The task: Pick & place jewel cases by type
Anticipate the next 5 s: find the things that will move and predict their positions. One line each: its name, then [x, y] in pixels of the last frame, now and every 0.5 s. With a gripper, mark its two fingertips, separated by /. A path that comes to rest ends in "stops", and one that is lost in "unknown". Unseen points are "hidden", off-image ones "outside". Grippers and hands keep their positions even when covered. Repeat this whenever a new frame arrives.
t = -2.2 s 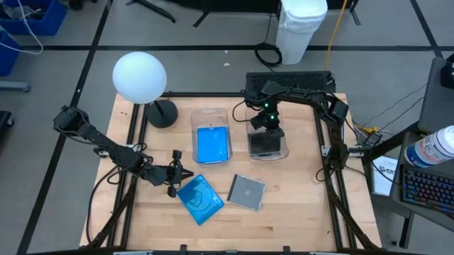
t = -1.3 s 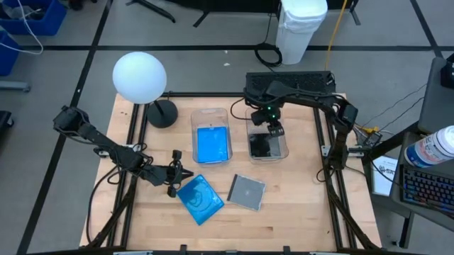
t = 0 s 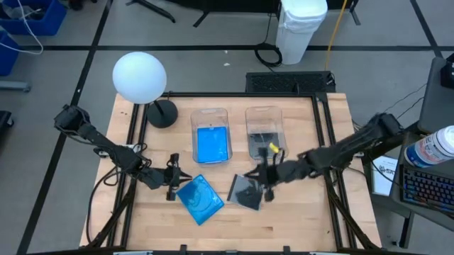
robot's left gripper: [193, 178]/[193, 180] [187, 189]/[187, 189] [182, 192]/[182, 192] [182, 189]/[182, 189] [182, 196]/[182, 196] [178, 189]/[178, 189] [177, 187]/[177, 187] [178, 189]/[178, 189] [180, 187]/[180, 188] [184, 202]/[183, 202] [186, 203]/[183, 207]
robot's right gripper: [243, 175]/[243, 175] [236, 192]/[236, 192] [237, 193]/[237, 193] [221, 205]/[221, 205] [217, 214]/[217, 214] [238, 192]/[238, 192] [224, 212]/[224, 212] [220, 211]/[220, 211] [220, 209]/[220, 209] [219, 193]/[219, 193] [218, 188]/[218, 188]

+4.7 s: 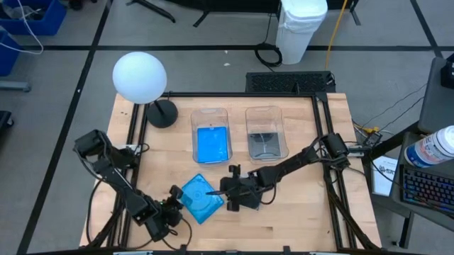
blue plastic disc case: [200, 198] [201, 198] [203, 200] [205, 201] [206, 205] [201, 205] [194, 210] [186, 222] [185, 217] [192, 204] [198, 195]
grey CD jewel case: [246, 192] [246, 193] [246, 196] [247, 200] stops
robot's left gripper: [183, 204]/[182, 206] [188, 199]/[185, 204] [191, 194]/[188, 198] [194, 196]/[192, 200] [196, 202]/[194, 206] [202, 201]/[200, 204] [194, 204]/[194, 204] [183, 223]/[182, 223] [187, 213]/[187, 213] [193, 201]/[193, 200] [198, 192]/[198, 192]
robot's right gripper: [219, 189]/[219, 189] [221, 189]/[221, 189] [218, 200]/[218, 200] [218, 200]/[218, 200] [220, 204]/[220, 204] [219, 203]/[219, 203] [217, 205]/[217, 205] [214, 201]/[213, 199] [212, 193]/[210, 185] [213, 192]/[212, 186] [214, 195]/[213, 189]

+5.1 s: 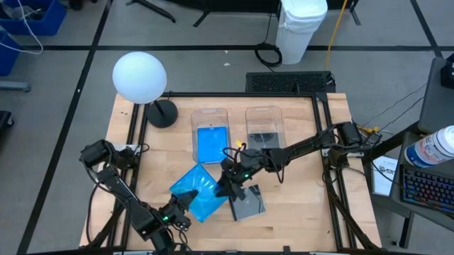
blue plastic disc case: [199, 193] [200, 193] [199, 192] [204, 144] [206, 132] [206, 131] [205, 125] [213, 109] [211, 126] [211, 134] [211, 137]
robot's left gripper: [199, 190]/[199, 190] [200, 192]/[199, 191] [188, 208]/[190, 208] [176, 219]/[176, 220] [187, 217]/[187, 217] [186, 191]/[186, 191] [176, 185]/[176, 185] [178, 178]/[178, 179] stops
robot's right gripper: [214, 196]/[212, 190] [213, 192]/[213, 191] [210, 188]/[210, 187] [219, 140]/[219, 139] [219, 137]/[219, 136] [220, 139]/[220, 138] [218, 130]/[218, 129] [224, 117]/[225, 117] [220, 136]/[221, 135] [218, 141]/[218, 141] [215, 142]/[218, 141]

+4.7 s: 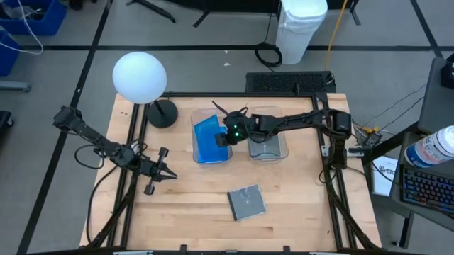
robot's left gripper: [178, 178]/[178, 179] [178, 178]/[178, 179] [178, 177]/[178, 179] [181, 165]/[181, 167] [187, 159]/[187, 160] [205, 181]/[205, 181] [224, 204]/[223, 208] [232, 207]/[228, 214] [232, 206]/[228, 212] [233, 203]/[228, 209] [237, 202]/[234, 208]
robot's right gripper: [216, 142]/[217, 141] [216, 144]/[219, 142] [233, 142]/[237, 138] [239, 159]/[239, 158] [244, 174]/[244, 174] [253, 190]/[253, 190] [265, 200]/[265, 200] [270, 188]/[270, 188] [269, 189]/[269, 189] [266, 189]/[266, 189] [258, 194]/[258, 194]

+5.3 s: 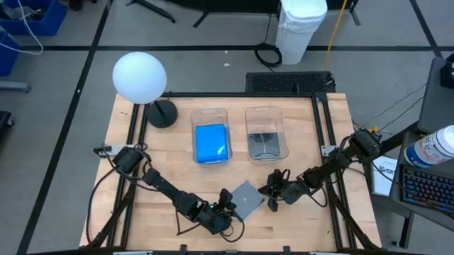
robot's left gripper: [237, 200]/[234, 207] [239, 200]/[237, 207] [241, 201]/[239, 207] [230, 200]/[225, 205] [234, 196]/[230, 201] [232, 195]/[228, 200] [228, 197]/[225, 204] [228, 209]/[224, 217] [233, 206]/[228, 215] [235, 195]/[231, 203] [236, 196]/[232, 203]
robot's right gripper: [259, 195]/[259, 195] [259, 196]/[259, 196] [259, 197]/[259, 197] [259, 199]/[259, 199] [257, 200]/[257, 200] [258, 201]/[258, 201] [260, 211]/[260, 211] [265, 193]/[265, 193] [261, 188]/[261, 188] [257, 197]/[257, 197] [257, 199]/[257, 199]

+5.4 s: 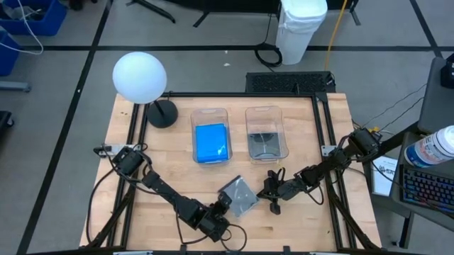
grey CD jewel case: [238, 196] [247, 194] [251, 195] [252, 197] [252, 200] [252, 200] [250, 203] [247, 206] [247, 207] [248, 211] [249, 219]
robot's left gripper: [233, 200]/[232, 200] [237, 186]/[237, 187] [240, 191]/[239, 191] [239, 192]/[238, 192] [238, 193]/[237, 194] [235, 208]/[231, 212] [238, 202]/[232, 210] [239, 206]/[234, 213] [239, 203]/[235, 208] [235, 205]/[231, 211] [238, 198]/[235, 203]
robot's right gripper: [257, 201]/[257, 201] [258, 208]/[258, 208] [259, 210]/[259, 210] [262, 218]/[261, 218] [264, 219]/[263, 216] [265, 193]/[265, 193] [267, 188]/[267, 188] [259, 198]/[259, 198] [259, 199]/[259, 199] [259, 203]/[259, 203] [269, 225]/[269, 225]

